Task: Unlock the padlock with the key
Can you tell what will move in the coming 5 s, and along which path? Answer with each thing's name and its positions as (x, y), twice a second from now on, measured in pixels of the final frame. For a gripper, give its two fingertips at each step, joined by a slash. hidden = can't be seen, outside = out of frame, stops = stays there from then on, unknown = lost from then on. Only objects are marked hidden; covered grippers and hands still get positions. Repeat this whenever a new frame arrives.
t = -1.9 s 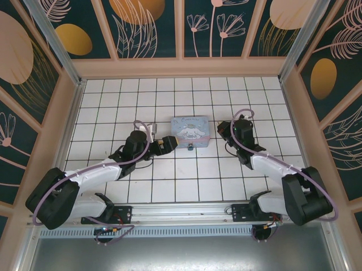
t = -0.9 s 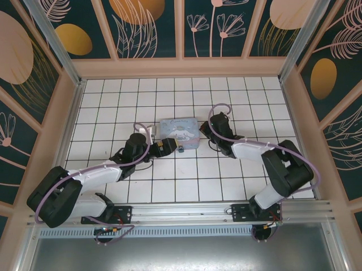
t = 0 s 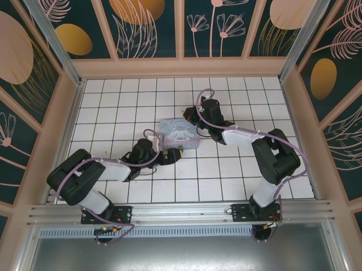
robot's left gripper: (170, 156)/(181, 154) (174, 151)/(186, 152) (174, 148)/(188, 152) (175, 145)/(189, 150) (180, 146)/(193, 150) (181, 146)/(193, 148) (180, 149)/(191, 150) (180, 147)/(190, 147) (181, 145)/(190, 144) (179, 146)/(185, 145) (180, 145)/(183, 144)
robot's right gripper: (185, 112)/(185, 112) (183, 120)/(183, 120) (181, 120)/(181, 120) (180, 120)/(180, 120) (179, 120)/(179, 120) stops

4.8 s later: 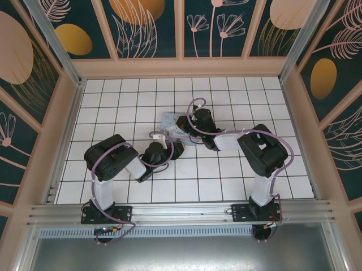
robot's left gripper: (179, 146)/(183, 145) (181, 144)/(182, 144) (181, 146)/(182, 145) (181, 148)/(183, 148) (183, 150)/(184, 150) (185, 150)/(186, 149) stops
robot's right gripper: (177, 121)/(177, 121) (177, 121)/(177, 121) (180, 116)/(180, 116) (190, 133)/(190, 133) (196, 155)/(196, 155) (195, 156)/(195, 156) (195, 156)/(195, 156) (193, 154)/(193, 154) stops

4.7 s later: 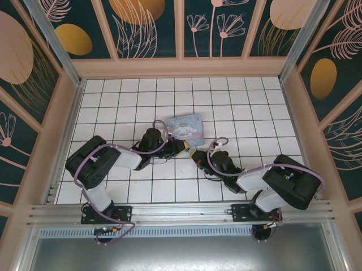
blue cartoon tin box: (184, 132) (184, 131) (184, 130) (184, 129) (184, 128) (182, 126) (182, 125) (181, 125) stops
small blue padlock: (186, 148) (186, 148) (187, 147) (187, 144) (186, 141) (185, 139) (184, 138) (184, 137) (183, 136) (182, 135) (181, 134)
small silver key: (190, 153) (190, 152) (191, 151) (191, 147) (190, 145) (189, 142) (188, 141) (187, 140) (187, 139) (185, 137) (184, 136)
robot's left gripper: (187, 147)/(187, 147) (187, 147)/(187, 146) (187, 146)/(188, 145) (187, 143)/(188, 142) (187, 141)/(188, 140) (185, 139)/(186, 138) (185, 137)/(185, 136) (185, 137)/(185, 136) (184, 135)/(184, 134) (183, 134)/(184, 133) (181, 132)/(182, 132)
robot's right gripper: (192, 153)/(192, 153) (192, 152)/(192, 152) (193, 150)/(193, 150) (193, 147)/(193, 147) (192, 145)/(192, 145) (190, 143)/(190, 143) (190, 141)/(190, 141) (190, 140)/(190, 140) (189, 138)/(189, 138) (186, 135)/(186, 135) (185, 133)/(185, 134)

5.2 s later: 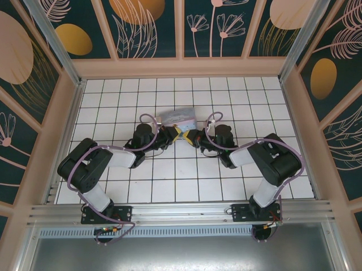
blue cartoon tin box: (178, 124) (180, 125) (187, 129) stops
small blue padlock: (180, 134) (183, 137) (186, 144) (186, 147) (186, 148) (186, 147) hidden hidden hidden (187, 143) hidden
small silver key: (183, 136) (185, 140) (190, 147) (190, 150) hidden hidden hidden hidden hidden hidden hidden
robot's left gripper: (180, 133)/(181, 132) (182, 135)/(182, 135) (187, 143)/(187, 142) (186, 146)/(187, 145) (186, 146)/(187, 146) (186, 147)/(187, 146) (186, 147)/(187, 146) (186, 145)/(187, 144) (185, 143)/(186, 142) (187, 142)/(187, 141) (186, 145)/(187, 144)
robot's right gripper: (184, 134)/(184, 134) (184, 136)/(186, 140) (189, 138)/(194, 145) (197, 141)/(207, 146) (193, 153)/(203, 152) (191, 157)/(200, 154) (191, 153)/(199, 151) (193, 150)/(198, 149) (192, 147)/(192, 147) (190, 149)/(190, 149) (190, 145)/(195, 144)

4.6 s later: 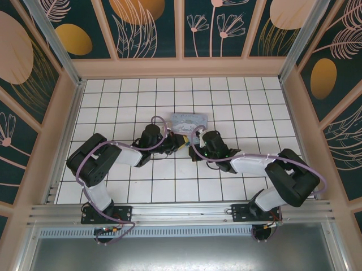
robot's left gripper: (187, 142)/(187, 141) (187, 146)/(187, 145) (187, 146)/(187, 145) (186, 146)/(187, 145) (186, 145)/(187, 144) (187, 146)/(188, 145) (186, 148)/(186, 147) (183, 149)/(184, 148) (181, 151)/(186, 148) (178, 143)/(186, 138) (173, 140)/(182, 135)
robot's right gripper: (189, 149)/(190, 149) (191, 144)/(197, 143) (187, 152)/(193, 150) (188, 152)/(193, 150) (189, 150)/(190, 149) (189, 151)/(190, 151) (188, 150)/(195, 149) (186, 149)/(193, 150) (188, 139)/(195, 140) (190, 135)/(196, 137) (190, 147)/(196, 148)

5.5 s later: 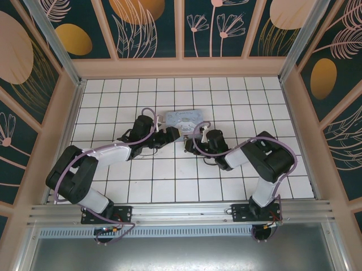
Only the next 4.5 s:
robot's left gripper: (171, 140)/(180, 134) (170, 139)/(179, 134) (163, 133)/(175, 129) (159, 128)/(172, 126) (161, 131)/(176, 130) (161, 130)/(176, 130) stops

